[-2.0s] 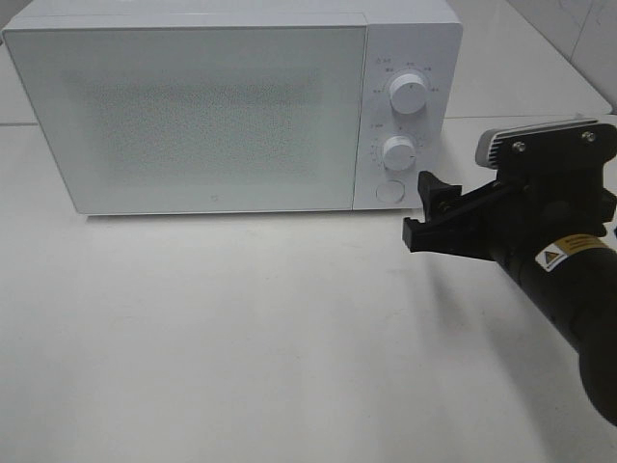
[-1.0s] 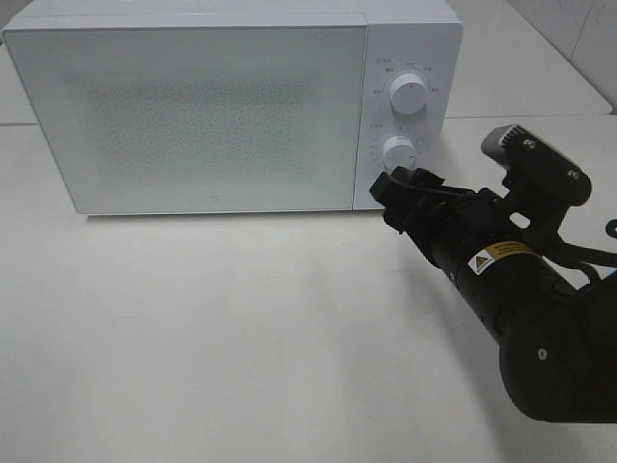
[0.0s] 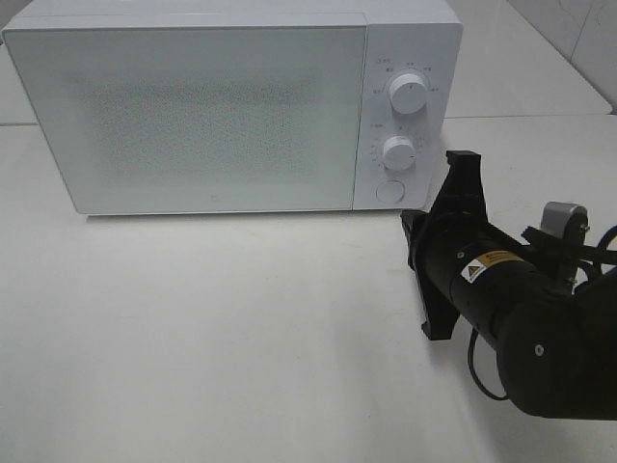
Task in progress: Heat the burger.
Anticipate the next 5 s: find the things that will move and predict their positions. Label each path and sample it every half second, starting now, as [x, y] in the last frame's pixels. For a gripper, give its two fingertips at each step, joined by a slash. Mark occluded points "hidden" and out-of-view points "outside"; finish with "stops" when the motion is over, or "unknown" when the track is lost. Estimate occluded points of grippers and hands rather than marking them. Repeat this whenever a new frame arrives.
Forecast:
white microwave door: [198, 118] [198, 118] [198, 118] [198, 118] [196, 121] [188, 139] [180, 157] [168, 175] [139, 194] [121, 205] [121, 205]
right gripper: [407, 213]/[407, 220] [395, 209]/[395, 216] [388, 194]/[388, 200] [388, 192]/[388, 198] [388, 190]/[388, 196] [388, 188]/[388, 194] [388, 187]/[388, 193] [388, 186]/[388, 192] [388, 186]/[388, 192] [389, 189]/[389, 195] [389, 197]/[391, 203]

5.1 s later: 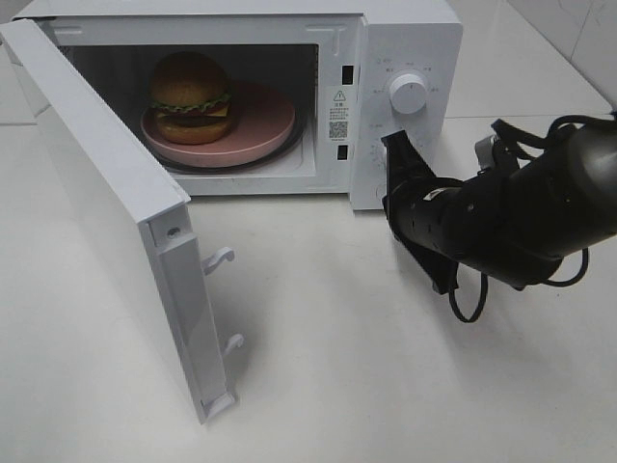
right gripper: [389, 199]/[391, 205] [381, 224]/[387, 229] [374, 250]/[383, 254] [389, 250]/[404, 249] [420, 233]/[443, 225] [405, 240]/[429, 231] [351, 217]/[372, 211] [307, 195]/[322, 198] [270, 178]/[279, 191] [238, 170]/[243, 189] [234, 159]/[237, 180]

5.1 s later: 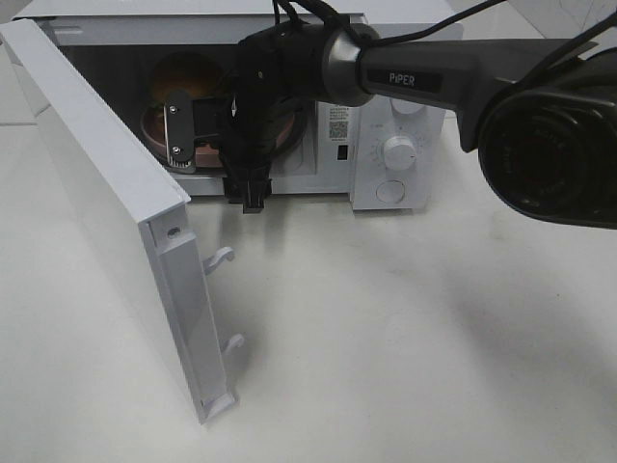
pink plate: [219, 124] [221, 124] [225, 124] [223, 132] [215, 145] [219, 151] [233, 161] [265, 172] [306, 187] [373, 208] [455, 231]
burger: [191, 98] [194, 98] [198, 99] [195, 107] [184, 119] [189, 124] [203, 135] [234, 144] [269, 156] [328, 169] [399, 182]
right gripper: [234, 156]/[237, 177] [239, 152]/[241, 167] [243, 153]/[244, 163] [245, 160]/[246, 171] [246, 172]/[247, 183] [259, 177]/[262, 189] [279, 187]/[283, 200] [317, 202]/[322, 215] [368, 226]/[375, 241] [431, 264]/[440, 283] [499, 309]/[511, 333]

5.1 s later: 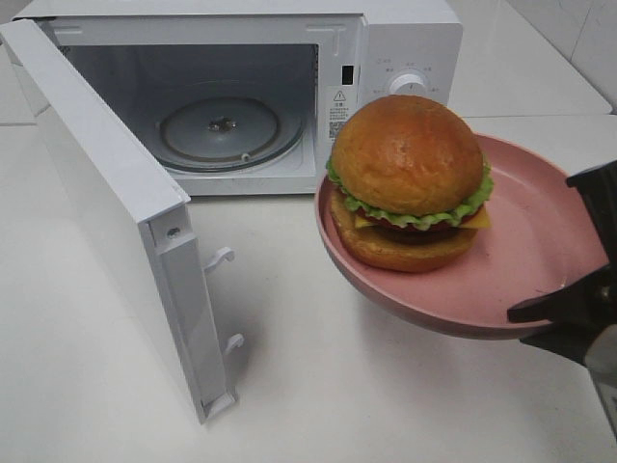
pink plate: [466, 234] [562, 230] [615, 217] hidden hidden hidden hidden [615, 342] stops
burger: [409, 183] [520, 175] [615, 162] hidden hidden hidden hidden hidden hidden hidden hidden
right gripper: [508, 314]/[521, 340] [564, 315]/[575, 342] outside outside outside outside [614, 343]/[612, 362] [608, 358]/[597, 380] [607, 355]/[581, 373] [596, 347]/[557, 355] outside

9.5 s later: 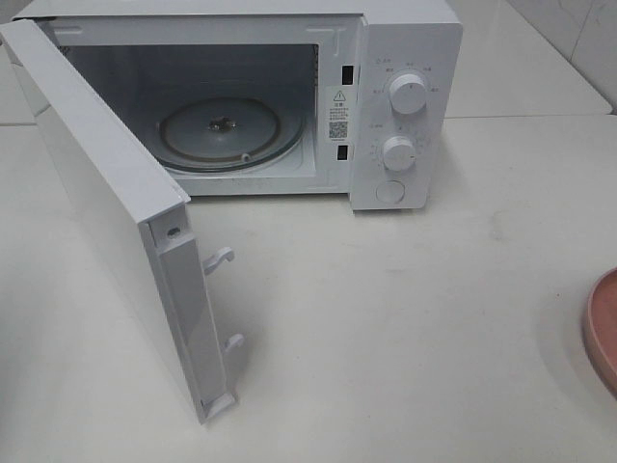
white microwave door: [121, 205] [121, 205] [121, 205] [127, 203] [194, 140] [195, 133] [197, 126] [199, 120] stops
left gripper: outside outside [0, 200]/[0, 204] [78, 195]/[83, 201] [162, 150]/[168, 154] [204, 142]/[211, 145] [247, 133]/[253, 136] [289, 124]/[296, 127] [284, 126]/[291, 130] [266, 201]/[275, 199] [262, 308]/[273, 298]

